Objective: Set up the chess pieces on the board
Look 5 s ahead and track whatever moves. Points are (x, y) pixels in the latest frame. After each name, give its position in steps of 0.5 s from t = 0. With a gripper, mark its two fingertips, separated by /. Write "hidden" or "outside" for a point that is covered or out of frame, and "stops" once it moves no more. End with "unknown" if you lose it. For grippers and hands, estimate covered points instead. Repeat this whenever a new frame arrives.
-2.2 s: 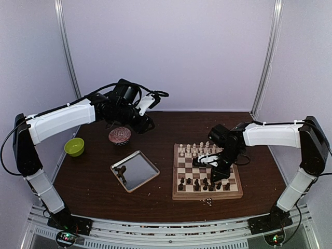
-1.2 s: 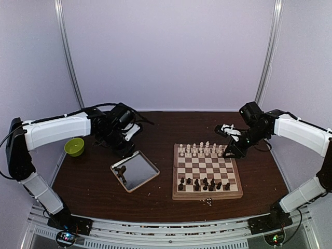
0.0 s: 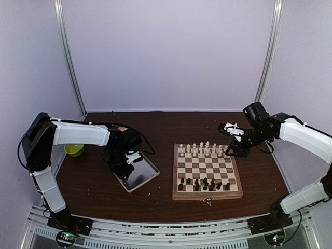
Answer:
dark chess pawn: (125, 181) (127, 182) hidden hidden (186, 170) (186, 170) (186, 170) (186, 170) (186, 170) (197, 171) (218, 175)
robot's left gripper: (123, 177)/(126, 180) (126, 179)/(128, 180) (166, 153)/(168, 154) (186, 165)/(187, 166) (184, 166)/(187, 170) (150, 121)/(155, 126) (127, 122)/(133, 127) (127, 120)/(134, 125) (127, 120)/(134, 126) (129, 122)/(135, 127) (130, 124)/(136, 129)
robot's right gripper: (226, 154)/(229, 148) (226, 154)/(229, 149) (226, 154)/(229, 149) (227, 153)/(230, 148) (227, 154)/(230, 148) (212, 157)/(214, 150) (186, 168)/(187, 161) (187, 174)/(188, 167) (186, 171)/(186, 169) (203, 165)/(204, 163) (220, 174)/(221, 173)

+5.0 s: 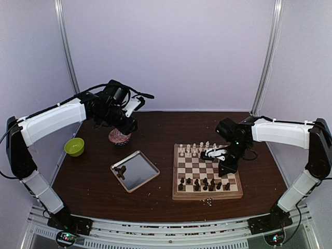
robot's left gripper: (130, 124)/(136, 129) (131, 124)/(137, 130) (131, 125)/(137, 130) (131, 126)/(138, 131) (131, 125)/(137, 130) (129, 130)/(135, 135) (116, 157)/(121, 162) (117, 165)/(122, 170) (115, 166)/(122, 170) (117, 166)/(125, 166) (117, 170)/(124, 168)
robot's right gripper: (220, 175)/(221, 173) (217, 178)/(218, 176) (218, 179)/(218, 178) (218, 181)/(219, 178) (220, 178)/(220, 174) (216, 156)/(217, 153) (217, 154)/(219, 150) (218, 154)/(219, 150) stops

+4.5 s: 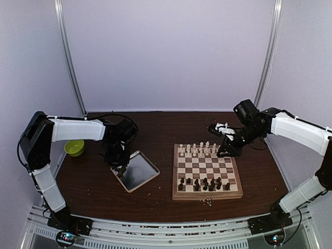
tall dark chess piece: (122, 170) (128, 171) (133, 172) (138, 173) (137, 175) (138, 174) (142, 174) (143, 174) (145, 173) stops
dark chess pawn: (121, 175) (126, 175) (131, 175) (136, 175) (135, 176) (136, 177) (138, 178) (139, 178) (141, 178) (142, 177) (145, 176)
robot's left gripper: (117, 166)/(125, 166) (117, 170)/(124, 168) (128, 166)/(134, 166) (135, 169)/(142, 172) (133, 171)/(139, 174) (135, 173)/(138, 176) (137, 174)/(140, 175) (135, 171)/(139, 173) (133, 176)/(136, 178) (136, 174)/(139, 176) (141, 176)/(143, 177)
robot's right gripper: (218, 155)/(219, 151) (218, 157)/(219, 153) (217, 158)/(219, 154) (217, 160)/(218, 156) (215, 162)/(217, 158) (212, 160)/(213, 156) (186, 146)/(188, 143) (175, 152)/(178, 151) (177, 157)/(180, 156) stops

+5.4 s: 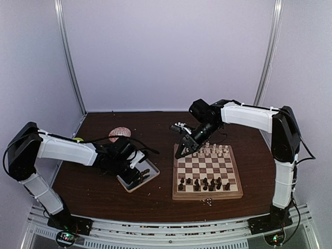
tall dark chess piece: (145, 172) (146, 161) (151, 157) (152, 158) (153, 158) (153, 157) (169, 148) (215, 159) (203, 168) (190, 181) (188, 184)
dark chess pawn: (144, 177) (143, 165) (147, 162) (148, 162) (148, 162) (148, 162) (143, 168) (143, 169) (141, 171) (132, 171) (131, 170)
dark chess pawn: (141, 178) hidden hidden hidden hidden hidden (142, 170) (142, 171) (140, 173) (131, 172) (130, 171)
robot's left gripper: (137, 176)/(138, 177) (141, 165)/(142, 166) (145, 162)/(146, 163) (145, 163)/(146, 163) (144, 163)/(145, 164) (144, 163)/(145, 164) (139, 169)/(140, 170) (139, 171)/(140, 171) (138, 172)/(140, 173) (129, 172)/(131, 173) (128, 171)/(129, 172)
robot's right gripper: (177, 157)/(179, 157) (169, 152)/(172, 153) (154, 151)/(158, 153) (152, 154)/(154, 156) (152, 155)/(155, 158) (154, 157)/(155, 158) (169, 148)/(170, 148) (217, 160)/(217, 158) (206, 169)/(207, 167) (192, 183)/(191, 181) (191, 184)/(190, 181)

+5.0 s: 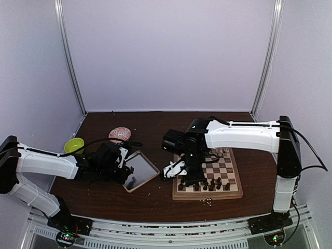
dark chess pawn: (131, 170) (132, 169) (132, 169) (132, 170) (137, 157) (143, 132) (149, 120) (151, 117) (151, 117) (151, 118) (153, 122)
dark chess pawn: (130, 171) (131, 171) (131, 171) (131, 171) (136, 158) (142, 132) (147, 119) (149, 116) (148, 115) (148, 116) (147, 124)
robot's left gripper: (128, 171)/(129, 172) (129, 171)/(130, 171) (129, 170)/(130, 171) (129, 171)/(130, 171) (133, 160)/(134, 160) (141, 133)/(142, 133) (146, 123)/(147, 123) (147, 120)/(148, 120) (147, 119)/(148, 119) (146, 120)/(147, 120) (145, 127)/(147, 127)
robot's right gripper: (191, 184)/(190, 181) (192, 185)/(191, 182) (192, 187)/(191, 184) (192, 188)/(191, 183) (189, 169)/(189, 162) (169, 131)/(172, 129) (154, 113)/(153, 119) (152, 111)/(150, 118) (152, 116)/(151, 121) (152, 119)/(151, 121) (164, 128)/(165, 129)

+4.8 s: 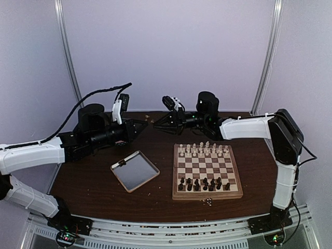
dark chess pawn: (153, 122) hidden hidden hidden (229, 173) stops
dark chess pawn: (147, 118) (148, 136) (149, 152) (152, 154) (161, 155) (173, 164) (181, 169) (185, 167) hidden hidden hidden
robot's left gripper: (145, 123)/(146, 123) (145, 142)/(146, 142) (146, 155)/(147, 156) (149, 156)/(150, 156) (157, 156)/(158, 156) (170, 170)/(171, 170) (178, 172)/(180, 172) (181, 169)/(182, 168) stops
robot's right gripper: (155, 124)/(155, 126) (193, 134)/(194, 134) (234, 166)/(234, 164) (234, 172)/(234, 171) (231, 172)/(231, 168) (226, 160)/(227, 156) (205, 160)/(205, 152) (191, 171)/(190, 162) (188, 173)/(186, 165) (186, 169)/(185, 163) (186, 168)/(185, 165)

